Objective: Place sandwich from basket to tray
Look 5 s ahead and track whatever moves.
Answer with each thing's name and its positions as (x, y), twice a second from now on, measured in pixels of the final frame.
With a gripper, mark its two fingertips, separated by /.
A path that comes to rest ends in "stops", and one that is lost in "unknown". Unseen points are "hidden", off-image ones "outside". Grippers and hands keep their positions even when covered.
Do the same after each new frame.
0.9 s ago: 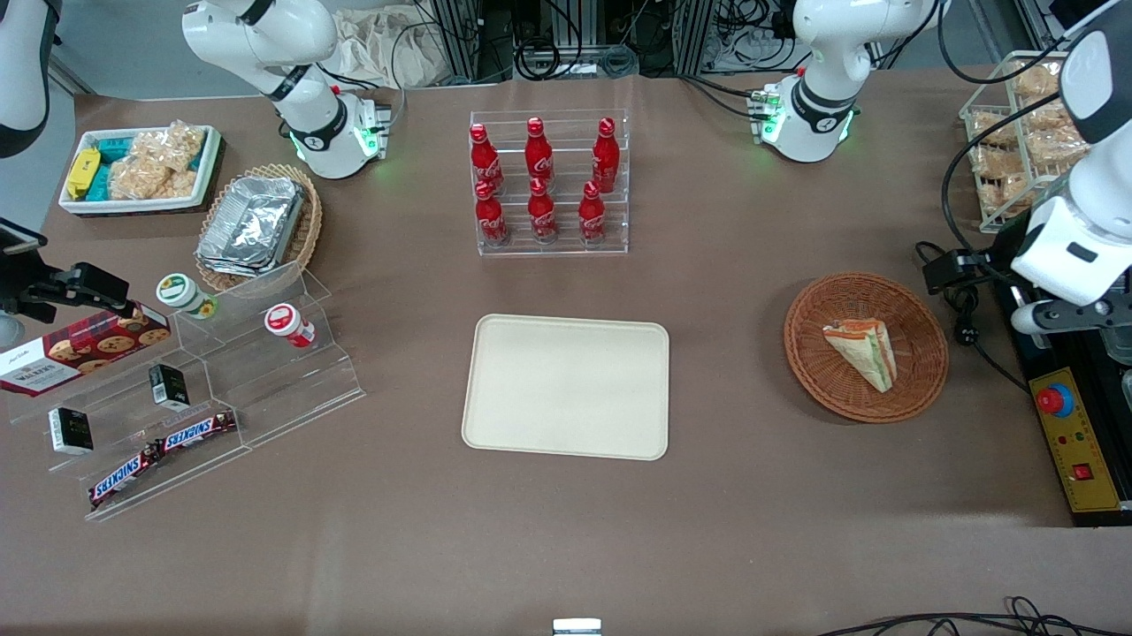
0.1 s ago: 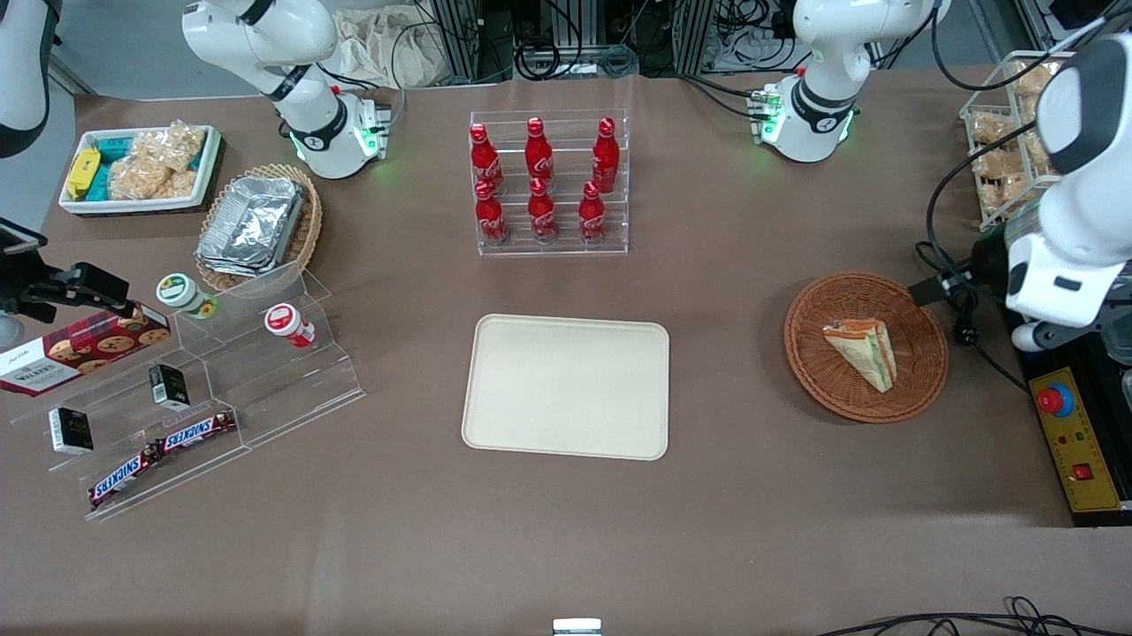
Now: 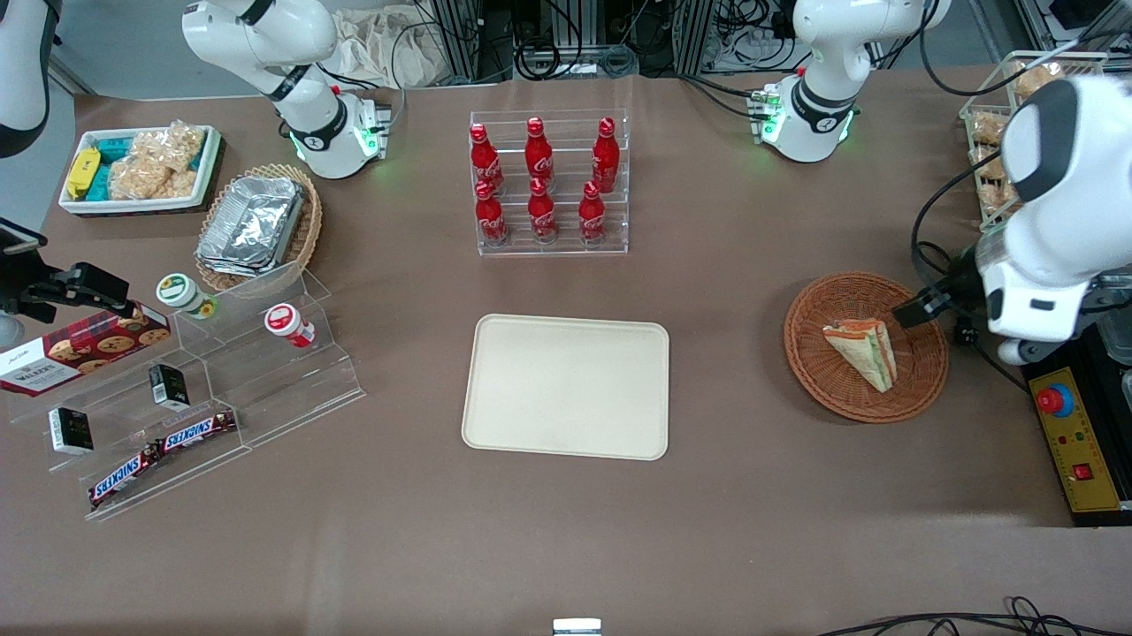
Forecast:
triangular sandwich: (863, 350) (863, 350) (863, 350) (863, 350) (864, 344) (865, 337) (860, 333) (741, 370) (675, 394) (637, 408) (637, 408)
gripper: (906, 324)/(954, 289) (882, 361)/(914, 327) (865, 358)/(896, 327) (855, 350)/(884, 320) (862, 347)/(876, 333) (871, 341)/(881, 332) (859, 326)/(870, 319) (739, 359)/(751, 356) (655, 392)/(665, 391) (631, 393)/(641, 392) (618, 396)/(660, 392)

